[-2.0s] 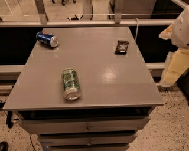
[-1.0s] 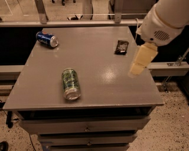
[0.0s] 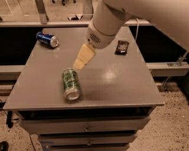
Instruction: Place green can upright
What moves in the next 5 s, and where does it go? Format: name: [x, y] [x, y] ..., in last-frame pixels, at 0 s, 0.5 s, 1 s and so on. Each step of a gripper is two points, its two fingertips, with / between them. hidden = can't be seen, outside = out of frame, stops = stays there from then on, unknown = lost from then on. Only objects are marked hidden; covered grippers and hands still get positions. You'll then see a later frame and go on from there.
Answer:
green can: [71, 84] [71, 84] [71, 84] [71, 84] [71, 84] [71, 84] [71, 84] [73, 80] [74, 68] [74, 57] [72, 58]
robot gripper: [76, 70]/[95, 34] [67, 72]/[94, 38] [58, 75]/[93, 43] [48, 78]/[90, 50] [38, 84]/[83, 62] [46, 86]/[91, 74] [53, 88]/[92, 82] [61, 82]/[86, 78] [65, 69]/[84, 64] [64, 57]/[82, 51] [60, 57]/[73, 49]

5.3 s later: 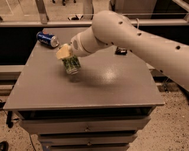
green can: [70, 59] [75, 54] [79, 49] [77, 51] [71, 53] [65, 56] [62, 58] [63, 59] [65, 58] [66, 61] [66, 61]
robot gripper: [57, 57]/[67, 47] [64, 50]/[70, 44] [70, 44]/[73, 41] [67, 47]/[71, 43] [61, 50]/[67, 44] [53, 58]/[62, 45] [51, 61]/[60, 47] [52, 59]/[62, 47] [54, 58]/[65, 46] [52, 64]/[68, 44] [54, 65]/[75, 40]

